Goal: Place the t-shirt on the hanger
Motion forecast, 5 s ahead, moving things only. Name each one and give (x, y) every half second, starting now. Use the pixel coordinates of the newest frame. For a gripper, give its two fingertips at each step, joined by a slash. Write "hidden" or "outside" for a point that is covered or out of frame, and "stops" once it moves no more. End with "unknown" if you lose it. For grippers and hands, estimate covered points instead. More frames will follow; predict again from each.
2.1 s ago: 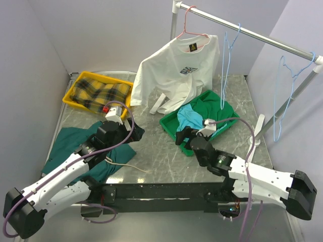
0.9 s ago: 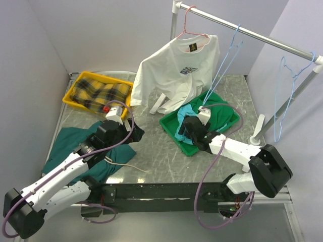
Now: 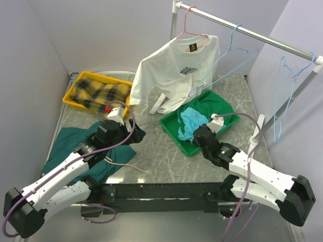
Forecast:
turquoise t-shirt: (192, 124) (196, 116) (195, 118) (187, 131) (189, 129) (194, 123) (197, 118) (194, 129) (197, 121) (197, 123) (196, 128)
green garment: (208, 111) (202, 114) (195, 121) (185, 128) (187, 128) (194, 127) (198, 127) (205, 134) stops
robot's left gripper: (130, 134)/(145, 133) (131, 133)/(146, 132) (133, 132)/(147, 131) (133, 132)/(147, 132) (133, 132)/(148, 132) (134, 128)/(149, 129) (135, 126)/(149, 126) (135, 126)/(149, 127) stops
robot's right gripper: (196, 134)/(196, 134) (203, 110)/(203, 110) (200, 108)/(203, 109) (185, 137)/(200, 140) (196, 134)/(196, 134) (206, 107)/(206, 107) (212, 92)/(212, 92) (192, 115)/(208, 119) (180, 142)/(187, 142) (180, 140)/(188, 140) (185, 131)/(185, 131)

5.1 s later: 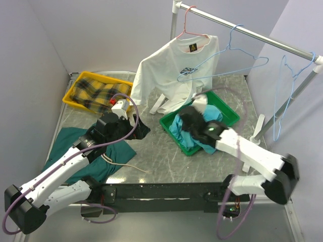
turquoise t-shirt: (195, 129) (200, 107) (188, 99) (179, 102) (176, 120) (176, 132) (180, 131) (183, 132) (185, 136) (201, 137) (203, 136)
green garment: (206, 133) (205, 134) (205, 132) (204, 130) (203, 129) stops
robot's left gripper: (135, 128)/(149, 129) (136, 129)/(151, 130) (133, 126)/(147, 126) (124, 123)/(140, 122) (121, 127)/(137, 126) (125, 132)/(140, 129) (113, 129)/(128, 123) (122, 127)/(136, 123) (145, 137)/(159, 136) (155, 137)/(166, 138) (165, 138)/(177, 143)
robot's right gripper: (187, 122)/(187, 122) (217, 74)/(217, 74) (214, 48)/(214, 48) (183, 54)/(183, 54) (203, 121)/(207, 123) (171, 138)/(186, 137) (149, 137)/(166, 132) (178, 126)/(178, 126) (208, 124)/(208, 124) (232, 116)/(232, 116) (227, 107)/(227, 107)

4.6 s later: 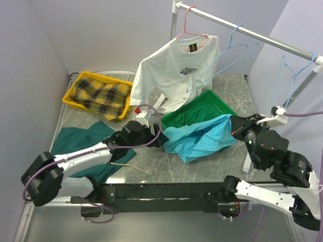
turquoise t-shirt: (201, 137) (203, 136) (204, 136) (183, 123) (156, 116) (149, 134) (156, 151) stops
robot's left gripper: (156, 137)/(168, 139) (165, 138)/(178, 143) (176, 131)/(179, 132) (164, 116)/(164, 116) (105, 71)/(105, 71) (170, 118)/(170, 118) (170, 135)/(182, 142) (145, 126)/(156, 126) (185, 77)/(197, 84) (209, 80)/(220, 89) (216, 80)/(216, 80)
robot's right gripper: (231, 115)/(231, 115) (226, 107)/(226, 107) (224, 106)/(224, 106) (227, 103)/(227, 103) (204, 88)/(204, 88) (191, 131)/(201, 132) (192, 133)/(207, 136) (190, 127)/(204, 129) (194, 137)/(208, 140) (193, 142)/(205, 145) (192, 145)/(204, 148)

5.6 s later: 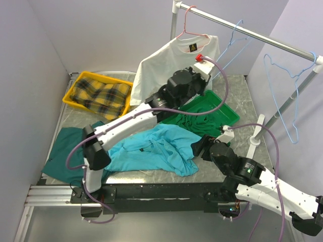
turquoise t-shirt: (155, 151) (155, 151) (155, 151) (155, 151) (155, 151) (155, 151) (155, 150) (155, 139) (167, 141) (173, 145) (176, 140)
light blue wire hanger: (225, 58) (195, 68) (146, 98) (126, 124) (132, 136) (135, 141) (137, 141) (139, 134) (155, 131) (169, 137) (170, 132)
robot's left gripper: (210, 76)/(210, 76) (193, 80)/(193, 80) (121, 119)/(121, 119) (109, 140)/(109, 140) (107, 151)/(107, 151) (106, 156)/(106, 157) (110, 158)/(110, 158) (118, 149)/(118, 149) (136, 141)/(136, 142) (153, 146)/(153, 146) (158, 144)/(158, 144)
robot's right gripper: (191, 145)/(204, 147) (192, 145)/(204, 147) (166, 149)/(177, 148) (152, 144)/(159, 144) (152, 145)/(157, 144) (155, 143)/(155, 143) (158, 140)/(158, 140) (154, 112)/(154, 112) (159, 107)/(159, 107) (179, 119)/(184, 119) (184, 119)/(199, 121)

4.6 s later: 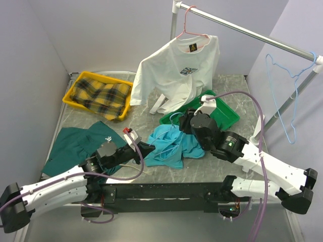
turquoise t-shirt: (174, 145) (177, 139) (177, 140) (178, 144) (179, 144) (179, 144) (179, 144) (179, 144) (179, 144) (177, 144) (176, 142)
light blue wire hanger: (170, 138) (170, 131) (175, 132) (179, 138) (181, 139) (182, 142) (184, 143) (185, 143) (185, 143) (183, 138) (183, 131)
robot's left gripper: (155, 146)/(155, 147) (158, 143)/(158, 143) (165, 142)/(165, 142) (170, 147)/(171, 147) (171, 146)/(171, 146) (168, 142)/(172, 146) (154, 132)/(162, 134) (163, 154)/(171, 157) (170, 153)/(173, 153) (161, 145)/(161, 145) (149, 144)/(149, 144)
robot's right gripper: (179, 118)/(187, 119) (186, 120)/(200, 123) (174, 124)/(190, 121) (177, 118)/(190, 116) (181, 119)/(190, 117) (188, 120)/(188, 120) (192, 123)/(192, 123) (193, 123)/(193, 123) (194, 123)/(194, 123) (194, 117)/(194, 117) (198, 110)/(198, 110)

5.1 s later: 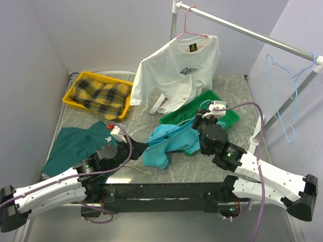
turquoise t-shirt: (176, 141) (173, 130) (161, 113) (157, 97) (157, 119) (156, 122) (156, 127) (156, 129) stops
light blue wire hanger: (183, 129) (181, 113) (178, 86) (180, 62) (172, 89) (174, 96) (176, 95) (173, 96) (170, 96) stops
robot's left gripper: (147, 144)/(147, 144) (143, 119)/(144, 120) (145, 88)/(145, 88) (121, 69)/(121, 69) (153, 99)/(153, 100) (130, 88)/(130, 88) (153, 100)/(153, 100) (142, 95)/(153, 103) (132, 109)/(142, 117) (137, 116)/(142, 119) (145, 120)/(145, 120)
robot's right gripper: (198, 108)/(198, 108) (186, 93)/(186, 93) (176, 70)/(176, 70) (189, 36)/(189, 36) (160, 70)/(160, 70) (171, 77)/(171, 77) (170, 77)/(170, 77) (168, 77)/(168, 77) (164, 80)/(164, 80) stops

